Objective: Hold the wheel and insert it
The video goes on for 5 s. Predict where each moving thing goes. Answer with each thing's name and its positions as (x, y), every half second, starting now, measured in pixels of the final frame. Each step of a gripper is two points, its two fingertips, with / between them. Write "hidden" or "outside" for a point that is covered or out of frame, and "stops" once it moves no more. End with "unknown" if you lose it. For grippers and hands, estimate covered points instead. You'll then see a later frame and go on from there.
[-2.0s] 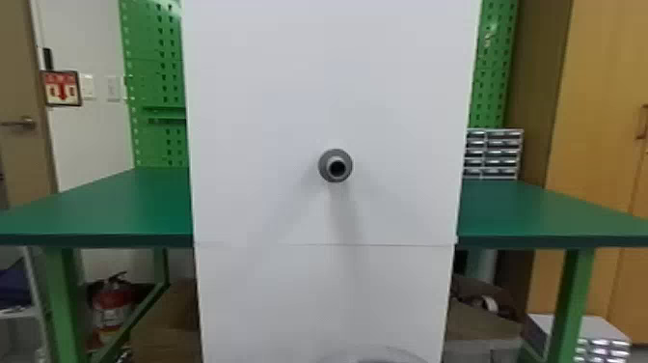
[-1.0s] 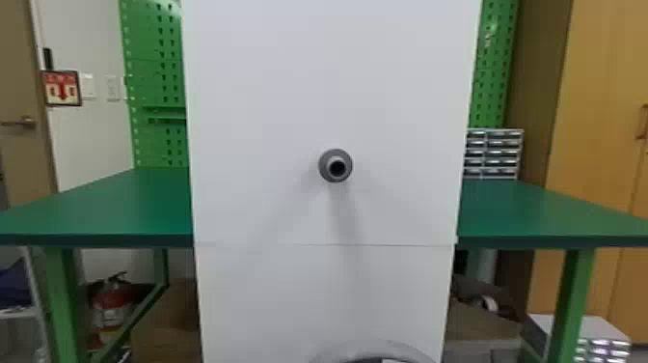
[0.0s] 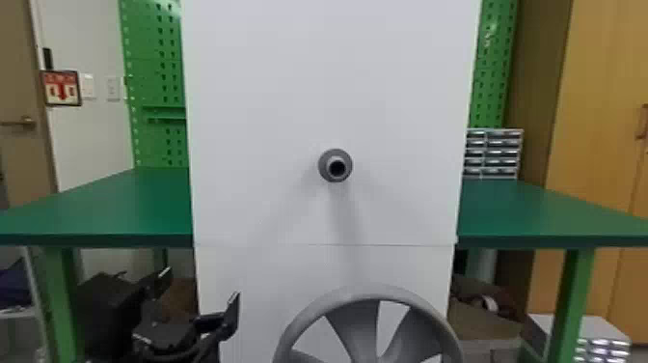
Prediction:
gray five-spoke wheel: (369, 361) (366, 361) (369, 343) (368, 323) (369, 306) (368, 295) (366, 287) (356, 260) (349, 237) (352, 214) (354, 197)
robot's left gripper: (182, 268)/(243, 292) (195, 231)/(257, 255) (196, 228)/(259, 253) (198, 234)/(261, 260) (188, 244)/(253, 269) (193, 247)/(257, 272) (194, 247)/(258, 273) (196, 246)/(260, 272) (198, 247)/(262, 274) (200, 249)/(265, 276) (203, 249)/(267, 277)
robot's right gripper: outside (445, 361)/(451, 361) (448, 334)/(454, 334) (447, 317)/(453, 317) (450, 298)/(457, 298) (448, 289)/(454, 289) (447, 282)/(453, 282) (438, 255)/(444, 255) (431, 235)/(438, 235) (436, 213)/(443, 213) (439, 194)/(446, 194)

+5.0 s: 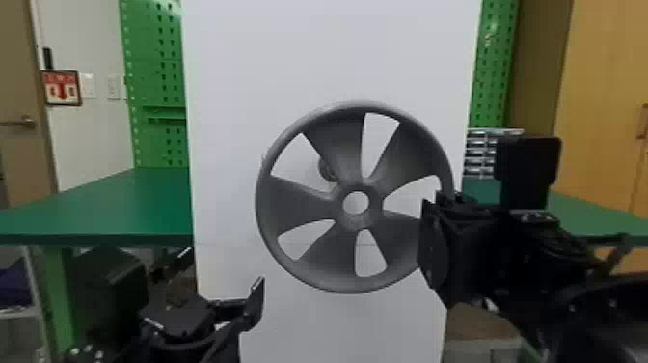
gray five-spoke wheel: (354, 197) (356, 183) (359, 173) (363, 172) (354, 166) (343, 158) (336, 163) (338, 161) (336, 160) (336, 162) (342, 160)
robot's right gripper: (439, 194)/(446, 194) (442, 181)/(449, 180) (446, 172)/(453, 172) (450, 171)/(456, 171) (447, 165)/(454, 165) (432, 159)/(439, 159) (424, 162)/(431, 161) stops

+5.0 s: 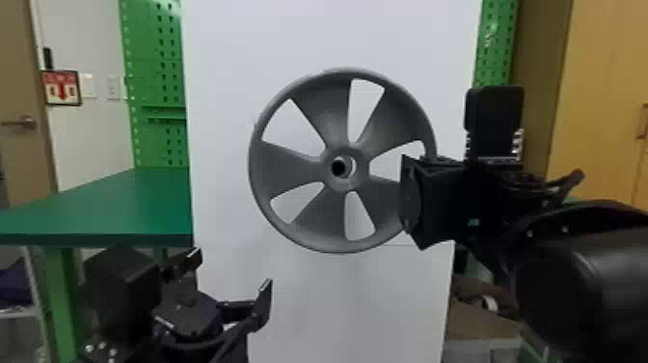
robot's right gripper: (425, 159)/(431, 159) (431, 159)/(437, 159) (425, 160)/(431, 160) (420, 161)/(426, 161) (418, 163)/(424, 162) (412, 164)/(418, 164) (413, 160)/(419, 160) stops

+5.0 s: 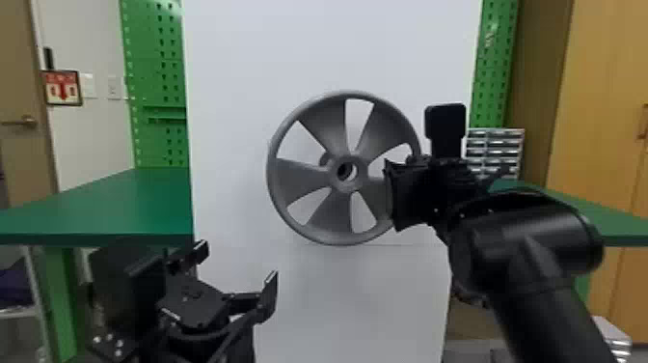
robot's left gripper: (218, 243)/(281, 271) (218, 243)/(281, 272) (220, 242)/(282, 272) (222, 241)/(285, 271) (223, 243)/(285, 273) (221, 246)/(283, 275) (215, 250)/(278, 279) (207, 254)/(269, 282) (184, 249)/(248, 274) stops
robot's right gripper: (413, 156)/(419, 156) (410, 152)/(416, 151) (408, 149)/(414, 148) (423, 151)/(429, 150) (410, 154)/(434, 152) (392, 157)/(430, 154) (382, 161)/(421, 160) (390, 179)/(432, 180) (405, 234)/(447, 236) (439, 320)/(484, 323) outside

